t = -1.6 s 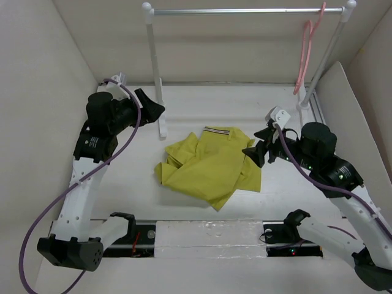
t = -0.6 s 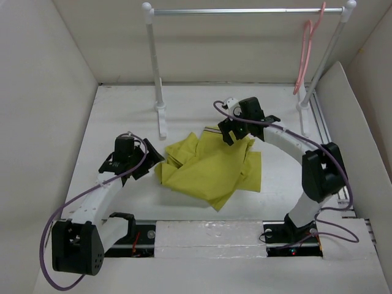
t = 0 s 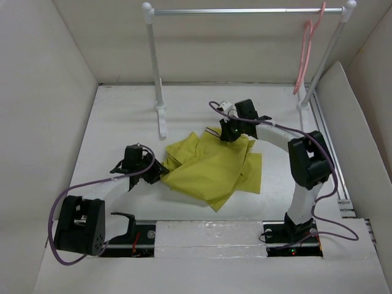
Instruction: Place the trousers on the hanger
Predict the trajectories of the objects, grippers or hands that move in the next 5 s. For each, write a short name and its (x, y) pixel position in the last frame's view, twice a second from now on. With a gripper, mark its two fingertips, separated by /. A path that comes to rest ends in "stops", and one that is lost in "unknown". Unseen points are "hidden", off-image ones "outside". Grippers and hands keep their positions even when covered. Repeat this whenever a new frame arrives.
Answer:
yellow-green trousers: (212, 167) (211, 164) (210, 162) (207, 155) (189, 136) (180, 157) (171, 175) (171, 175) (171, 175) (171, 174) (171, 162)
robot's left gripper: (164, 175)/(168, 171) (131, 104)/(133, 103) (99, 89)/(101, 87) (168, 115)/(170, 114) (87, 85)/(100, 72) (108, 129)/(121, 119) (198, 158)/(215, 163) (209, 188)/(222, 195) (156, 156)/(168, 149) (152, 191)/(170, 178) (157, 163)/(170, 157)
robot's right gripper: (221, 139)/(221, 139) (249, 114)/(249, 114) (276, 116)/(276, 116) (281, 136)/(281, 136) (254, 117)/(254, 117) (257, 174)/(261, 172) (247, 162)/(260, 157) (253, 168)/(253, 167) (224, 204)/(230, 191) (221, 199)/(228, 189) (225, 161)/(225, 161)

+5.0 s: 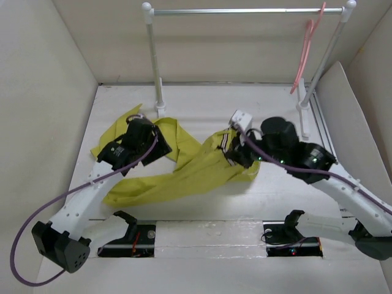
yellow-green trousers: (171, 159) (175, 155) (179, 152) (186, 149) (184, 144) (189, 164) (202, 158) (213, 153) stops
robot's left gripper: (158, 157)/(171, 150) (140, 148)/(161, 137) (145, 174)/(162, 158) (157, 193)/(167, 174) (99, 101)/(100, 100) (119, 90)/(120, 89) (176, 103)/(194, 100) (129, 148)/(141, 139) (146, 183)/(156, 176) (142, 178)/(151, 172) (139, 176)/(146, 172)
robot's right gripper: (226, 153)/(226, 153) (240, 120)/(240, 120) (256, 130)/(256, 130) (266, 133)/(266, 133) (274, 141)/(274, 141) (269, 137)/(269, 137) (292, 128)/(307, 131) (233, 157)/(237, 154) (227, 168)/(235, 162) (230, 162)/(238, 154) (234, 159)/(243, 151)

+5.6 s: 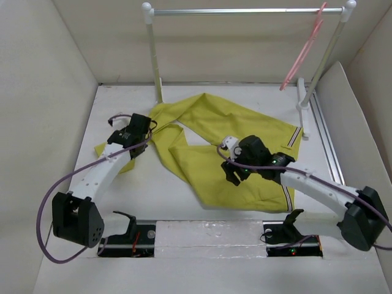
yellow-green trousers: (214, 151) (214, 146) (214, 147) (213, 147) (213, 148) (212, 150) (211, 152) (209, 153) (209, 153) (215, 151) (224, 148)
robot's left gripper: (133, 152)/(135, 151) (93, 91)/(110, 78) (122, 139)/(127, 135) (129, 155)/(138, 145) (130, 144)/(131, 143) (102, 149)/(103, 148) (125, 138)/(137, 133) (226, 177)/(242, 185) (229, 187)/(239, 195) (238, 197)/(243, 201) (267, 192)/(276, 199)
robot's right gripper: (227, 178)/(235, 168) (217, 184)/(223, 172) (216, 184)/(222, 173) (213, 193)/(219, 181) (221, 190)/(221, 190) (231, 202)/(233, 199) (265, 139)/(280, 139) (288, 148)/(302, 154) (292, 147)/(292, 147) (306, 124)/(306, 124) (314, 118)/(325, 123)

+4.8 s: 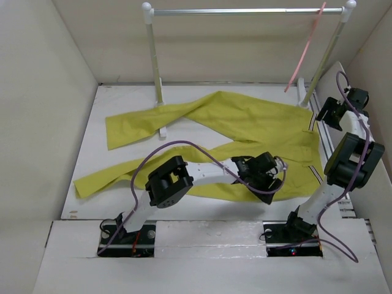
yellow-green trousers: (224, 148) (224, 148) (224, 148) (224, 148) (223, 149) (219, 153) (218, 161) stops
robot's left gripper: (262, 197)/(270, 204) (197, 134)/(207, 132) (122, 144)/(127, 133) (127, 140)/(128, 138) (109, 109)/(110, 107) (95, 93)/(96, 92) (84, 147)/(85, 145) (86, 137)/(93, 125) (94, 153)/(100, 141) (93, 155)/(100, 141) (101, 143)/(103, 140)
robot's right gripper: (317, 119)/(329, 124) (259, 140)/(259, 140) (212, 181)/(219, 174) (217, 180)/(226, 172) (206, 196)/(213, 183) (210, 203)/(210, 202) (214, 212)/(218, 198) (224, 178)/(224, 178) (226, 175)/(228, 172) (226, 176)/(228, 173) (224, 176)/(230, 168)

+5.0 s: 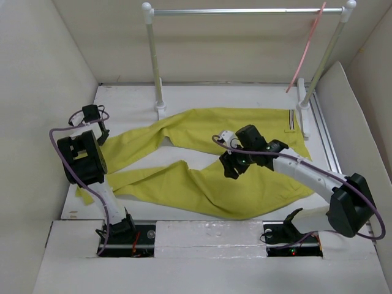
yellow-green trousers: (218, 162) (217, 160) (217, 160) (217, 160) (220, 159) (228, 158) (230, 158) (230, 158) (230, 158) (230, 159) (232, 154)
robot's left gripper: (102, 142)/(103, 141) (110, 110)/(111, 109) (134, 111)/(141, 104) (145, 129)/(151, 123) (148, 132)/(156, 127) (140, 143)/(150, 136) (147, 147)/(152, 143) (123, 99)/(129, 95) (124, 110)/(132, 104) (124, 113)/(132, 107) (126, 122)/(133, 116)
robot's right gripper: (225, 175)/(232, 167) (276, 137)/(283, 138) (294, 139)/(308, 145) (292, 139)/(294, 140) (309, 133)/(309, 133) (319, 127)/(330, 133) (234, 152)/(237, 150) (166, 189)/(167, 176) (159, 183)/(160, 170) (160, 182)/(161, 176) (159, 152)/(159, 152)

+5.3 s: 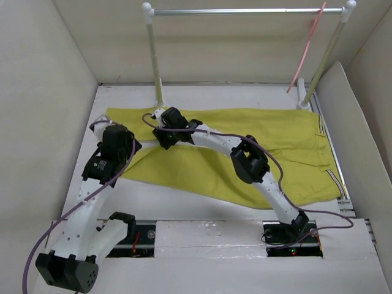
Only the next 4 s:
robot's left gripper: (125, 149)/(135, 142) (124, 168)/(128, 159) (120, 172)/(123, 162) (120, 173)/(122, 168) (108, 155)/(109, 154) (125, 179)/(129, 171) (126, 180)/(130, 170) (126, 185)/(130, 175) (123, 176)/(125, 174)
robot's right gripper: (162, 145)/(168, 139) (181, 158)/(181, 157) (173, 191)/(176, 182) (160, 187)/(163, 178) (164, 184)/(164, 184) (164, 193)/(164, 193) stops

